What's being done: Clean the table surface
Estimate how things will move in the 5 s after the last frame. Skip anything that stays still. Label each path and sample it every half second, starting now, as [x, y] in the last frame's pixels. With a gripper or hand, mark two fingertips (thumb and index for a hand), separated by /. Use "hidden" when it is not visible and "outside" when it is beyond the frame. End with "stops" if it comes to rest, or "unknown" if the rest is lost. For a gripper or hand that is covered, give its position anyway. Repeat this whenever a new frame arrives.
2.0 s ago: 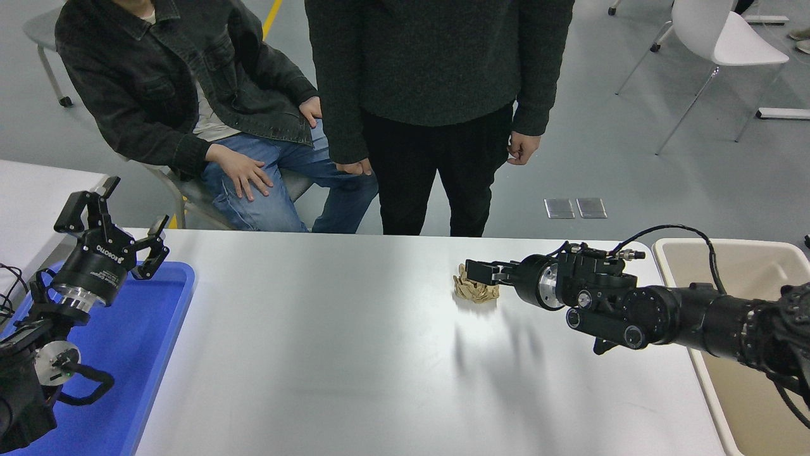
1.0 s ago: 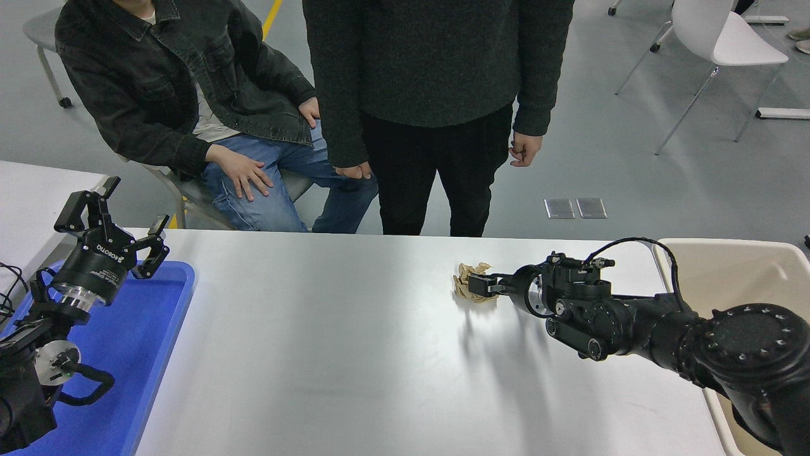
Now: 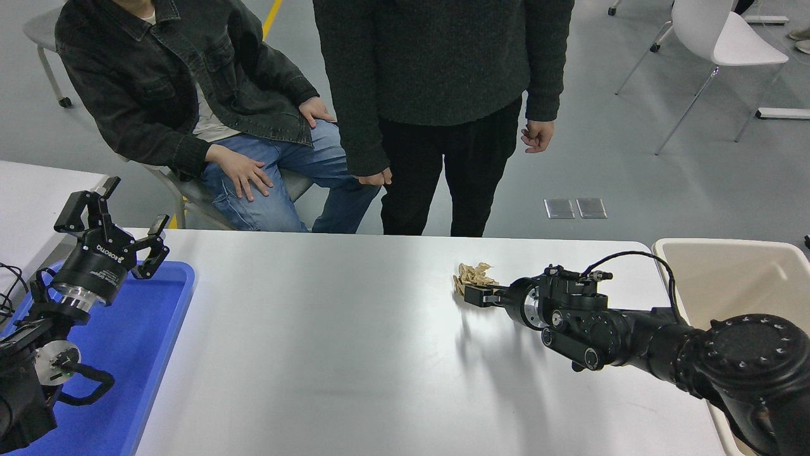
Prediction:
crumpled brown paper ball: [476, 284] [473, 281] [472, 280] [467, 277] [469, 264] [531, 238] [630, 212] [664, 206] [677, 203] [751, 192] [799, 209]
standing person's left hand (as seen in image): [389, 182]/[378, 185] [386, 182]/[376, 185] [382, 181]/[372, 184] [378, 179]/[368, 181] [376, 178]/[366, 180] [378, 177]/[368, 180] [375, 176]/[365, 179] [375, 175]/[364, 178] stops
robot's right gripper: [467, 290]/[501, 289] [470, 290]/[485, 290] [476, 295]/[476, 295] [468, 291]/[468, 291] [458, 276]/[458, 276] [531, 245]/[531, 245] [642, 213]/[642, 213] [682, 207]/[682, 207] [688, 207]/[688, 207] [756, 191]/[756, 191] [808, 215]/[808, 215]

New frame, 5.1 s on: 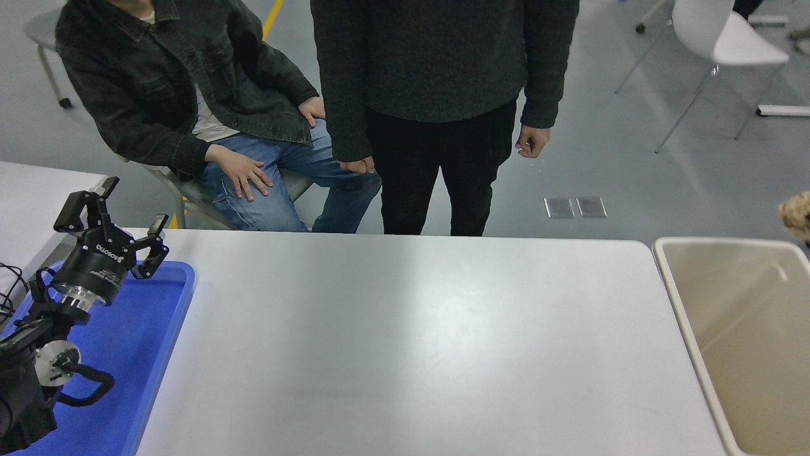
crumpled brown paper ball: [806, 214] [809, 254] [780, 294] [765, 311] [752, 318] hidden hidden hidden hidden hidden hidden
standing person's left hand (as seen in image): [372, 171]/[362, 174] [373, 172]/[363, 174] [372, 172]/[362, 174] [371, 171]/[361, 174] [371, 171]/[361, 174] [371, 172]/[361, 174] [363, 166]/[355, 169] [352, 157]/[343, 161] [379, 154]/[371, 159] [483, 144]/[476, 150] [541, 163]/[534, 169]
standing person's right hand (as seen in image): [518, 149]/[524, 157] [519, 151]/[525, 157] [516, 147]/[524, 151] [518, 145]/[526, 151] [516, 144]/[524, 151] [518, 146]/[525, 152] [516, 156]/[524, 153] [502, 159]/[508, 163] [538, 153]/[546, 160] [657, 138]/[661, 147] [723, 167]/[729, 176]
robot's right gripper: outside [808, 260]/[808, 260] [771, 297]/[771, 297] [754, 318]/[754, 318] [734, 316]/[751, 331] [733, 308]/[773, 348] [733, 285]/[766, 327] [683, 226]/[688, 271] [649, 162]/[632, 208] [631, 175]/[597, 213] [627, 195]/[593, 230]

